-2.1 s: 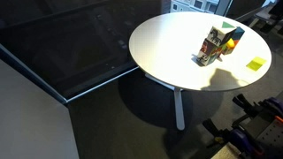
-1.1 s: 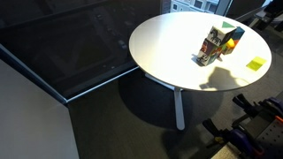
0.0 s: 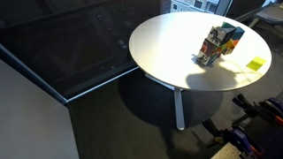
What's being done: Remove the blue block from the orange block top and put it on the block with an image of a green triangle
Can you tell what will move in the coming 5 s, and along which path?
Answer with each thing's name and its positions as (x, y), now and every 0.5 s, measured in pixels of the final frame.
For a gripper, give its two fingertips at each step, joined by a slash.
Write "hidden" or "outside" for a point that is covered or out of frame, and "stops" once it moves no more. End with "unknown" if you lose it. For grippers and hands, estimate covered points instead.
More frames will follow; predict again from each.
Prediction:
gripper: outside outside (271, 0)/(249, 3) (269, 7)/(249, 10) (265, 11)/(247, 13) (265, 13)/(247, 14) (264, 13)/(246, 15) (258, 19)/(241, 21) (252, 23)/(236, 25) (249, 25)/(234, 27) (248, 27)/(233, 29)

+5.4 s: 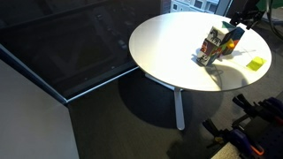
blue block: (237, 34) (237, 33) (238, 32) (241, 29) (247, 28) (254, 31) (257, 36) (256, 41) (252, 38) (248, 35) (245, 28)
gripper: (247, 29)/(232, 31) (243, 33)/(233, 34) (242, 32)/(234, 34) (245, 29)/(236, 30) (253, 27)/(244, 29) (259, 30)/(250, 33) (265, 35)/(256, 38) (261, 42)/(253, 45) (252, 44)/(245, 48) (252, 34)/(245, 39) (258, 22)/(250, 26)

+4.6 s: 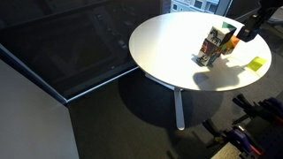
blue block: (248, 34) (245, 27) (242, 19) (239, 12) (231, 14) (228, 15) (226, 15) (225, 17) stops
gripper: (253, 32)/(245, 36) (259, 19)/(250, 23) (252, 9)/(243, 13) (242, 10)/(233, 14) (237, 12)/(228, 16) (234, 13)/(225, 17) (232, 13)/(223, 17) (230, 15)/(221, 19) (230, 16)/(221, 20) (233, 14)/(219, 20) (234, 13)/(219, 19)

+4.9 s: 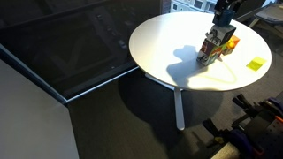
gripper: (234, 13)/(219, 19) (235, 11)/(219, 17) (235, 9)/(219, 15) (239, 4)/(222, 10) outside/(229, 4) outside/(240, 1) outside outside outside outside outside

